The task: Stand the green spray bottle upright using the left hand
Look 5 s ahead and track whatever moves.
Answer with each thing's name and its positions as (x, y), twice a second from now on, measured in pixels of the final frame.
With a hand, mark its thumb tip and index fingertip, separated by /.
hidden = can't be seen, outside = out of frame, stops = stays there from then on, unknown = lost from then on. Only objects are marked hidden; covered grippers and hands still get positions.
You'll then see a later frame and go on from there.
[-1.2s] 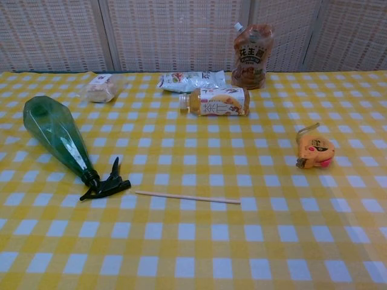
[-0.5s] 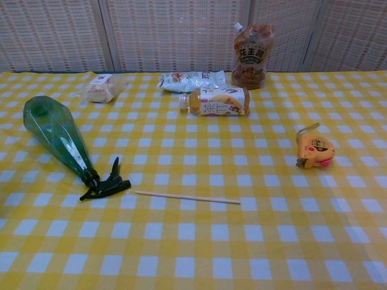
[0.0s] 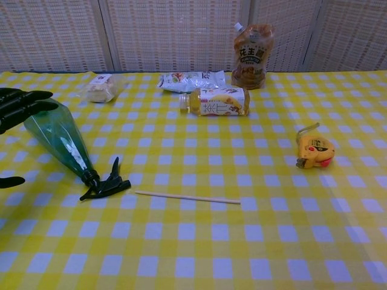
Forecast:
green spray bottle: (65, 143) (65, 143) (65, 143) (69, 140) (74, 136) (77, 134) (77, 134) (77, 134) (77, 134) (77, 132) (81, 124)
left robot hand: (24, 180)/(57, 106) (53, 185)/(86, 117) (74, 184)/(105, 120) (95, 176)/(121, 115) (111, 162)/(134, 102) (116, 158)/(138, 106) (115, 164)/(137, 126) (106, 169)/(125, 139) (107, 158)/(123, 137) (110, 159)/(122, 147) (112, 145)/(120, 132)

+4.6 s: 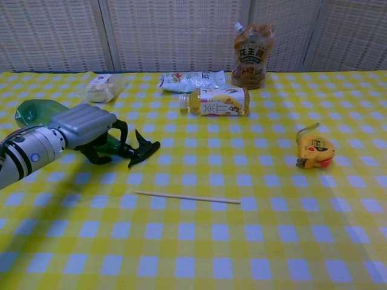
green spray bottle: (77, 131) (82, 122) (86, 97) (87, 80) (78, 82) (64, 82) (65, 91) (68, 92) stops
left robot hand: (111, 159)/(122, 149) (112, 142)/(119, 128) (99, 104)/(101, 81) (74, 69)/(68, 42) (52, 54)/(42, 27) (37, 42)/(25, 13) (38, 52)/(26, 22) (44, 53)/(25, 16) (39, 56)/(19, 10) outside outside

